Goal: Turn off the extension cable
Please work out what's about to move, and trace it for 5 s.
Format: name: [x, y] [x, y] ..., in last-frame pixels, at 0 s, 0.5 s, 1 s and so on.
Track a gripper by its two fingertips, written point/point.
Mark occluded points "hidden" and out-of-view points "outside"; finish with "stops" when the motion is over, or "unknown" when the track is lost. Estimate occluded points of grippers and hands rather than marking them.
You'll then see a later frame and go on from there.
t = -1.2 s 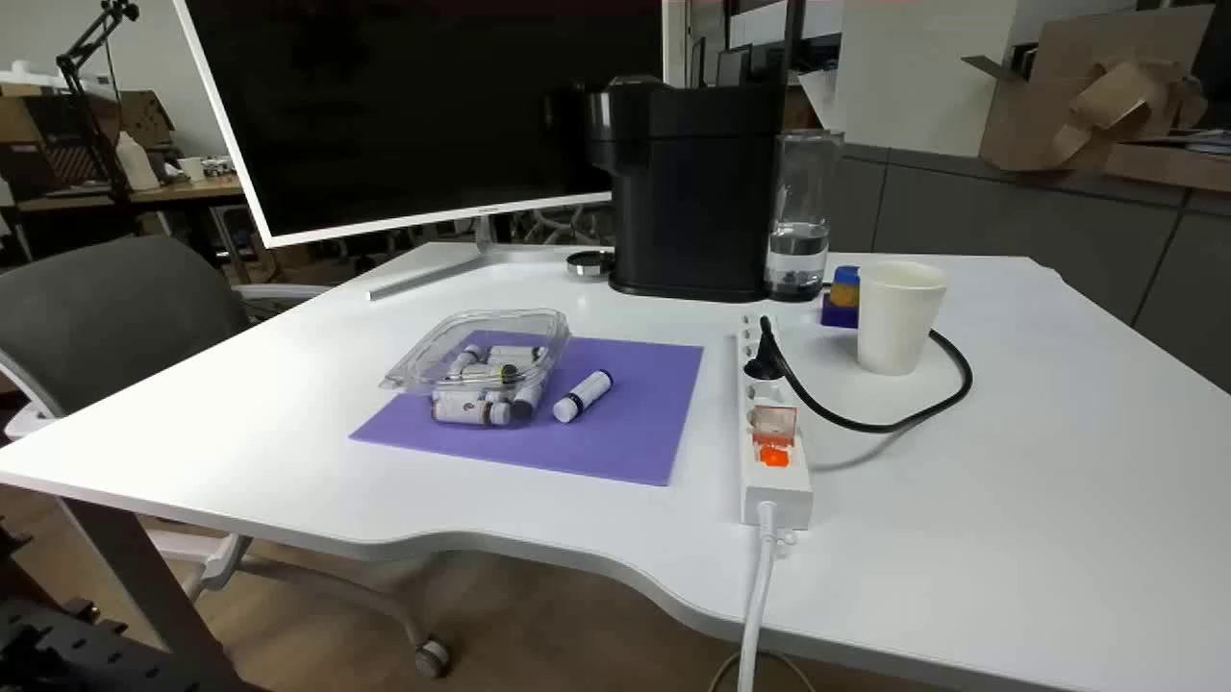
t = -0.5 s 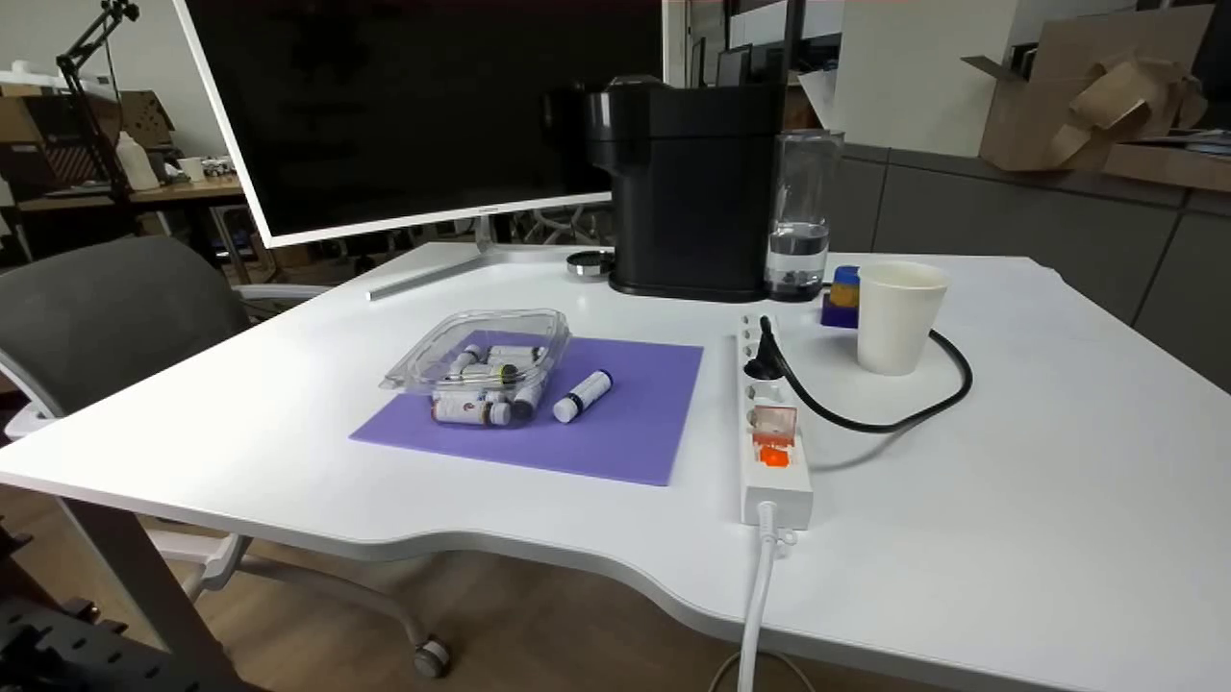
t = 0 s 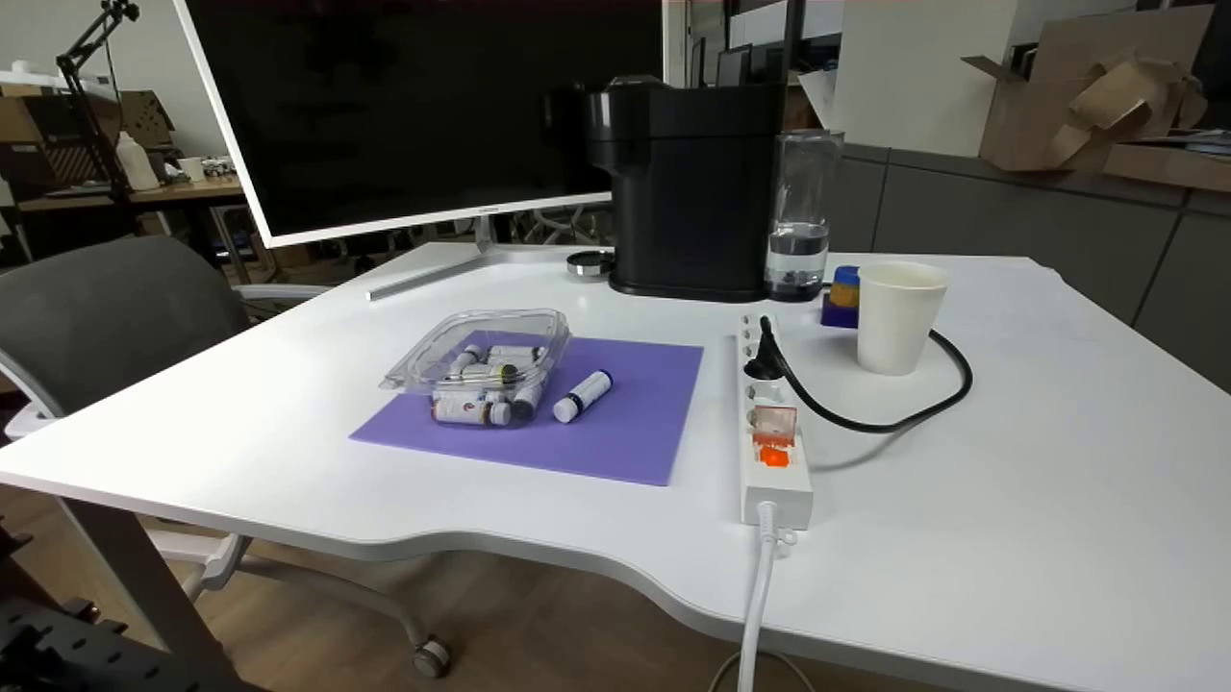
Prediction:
black Robotiq gripper: outside [644, 115]/[810, 86] [701, 235]/[826, 224] [759, 338]/[813, 337] [787, 374]/[805, 374] [782, 396]/[793, 396] [768, 419]/[780, 419] [763, 445]/[774, 445] [779, 454]/[791, 452] stops

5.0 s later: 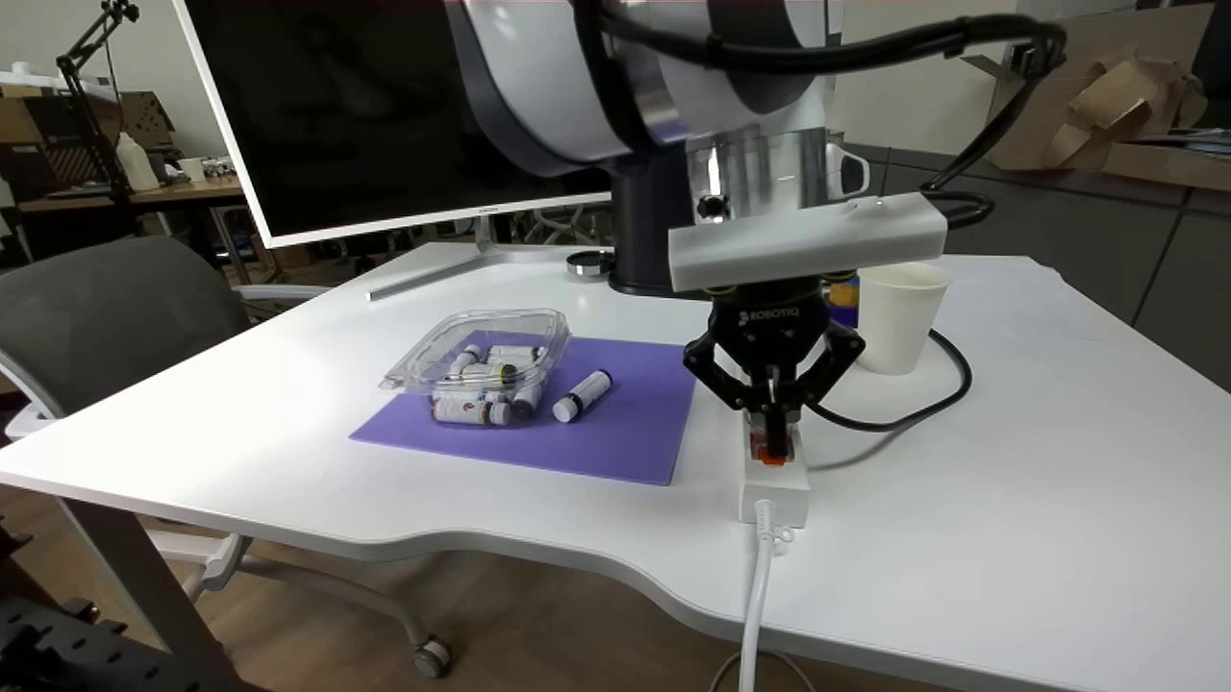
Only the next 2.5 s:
white power strip with orange switch: [769, 419] [755, 422] [741, 425] stops
black Robotiq gripper: [771, 457]/[783, 457] [748, 462]/[760, 461] [725, 467]/[736, 465] [692, 432]/[719, 429] [665, 340]/[749, 326] [656, 283]/[781, 259]

